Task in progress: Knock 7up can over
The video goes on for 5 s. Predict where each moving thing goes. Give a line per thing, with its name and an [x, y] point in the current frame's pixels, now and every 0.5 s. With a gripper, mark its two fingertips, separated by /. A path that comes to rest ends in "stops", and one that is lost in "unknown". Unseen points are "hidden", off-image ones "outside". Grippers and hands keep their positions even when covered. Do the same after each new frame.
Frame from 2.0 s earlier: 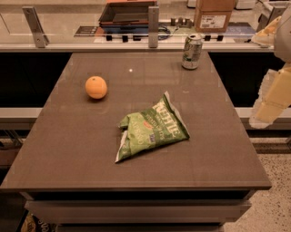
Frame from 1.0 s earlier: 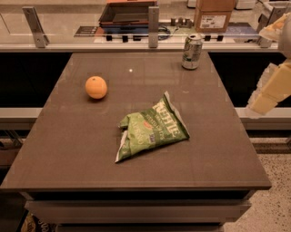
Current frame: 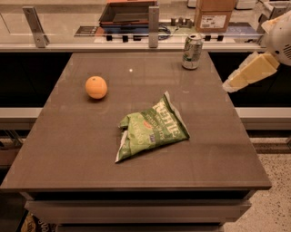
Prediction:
robot gripper with yellow fingers: [226, 87]/[262, 25] [224, 77]/[266, 18] [221, 72]/[265, 16] [214, 66]/[257, 19] [208, 60]/[249, 21] [201, 57]/[241, 23] [196, 57]/[233, 25] [191, 54]/[225, 26] [185, 53]/[217, 27] [181, 53]/[210, 30] [180, 54]/[208, 32]

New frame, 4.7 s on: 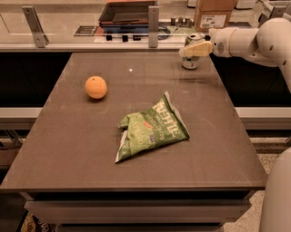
robot gripper with yellow fingers: [180, 53]/[209, 31] [179, 54]/[208, 33] [180, 55]/[205, 36] [182, 56]/[202, 38] [183, 57]/[199, 40] [184, 53]/[189, 44] [183, 53]/[188, 44] [182, 52]/[187, 43] stops

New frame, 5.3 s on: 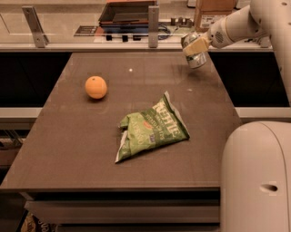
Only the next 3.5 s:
green and silver 7up can: [194, 50] [196, 52] [195, 55] [193, 58] [189, 62] [185, 64] stops
robot gripper with yellow fingers: [185, 52]/[188, 44] [186, 55]/[189, 47] [186, 58]/[189, 50] [184, 62]/[187, 53] [180, 67]/[184, 58] [176, 70]/[181, 60] stops

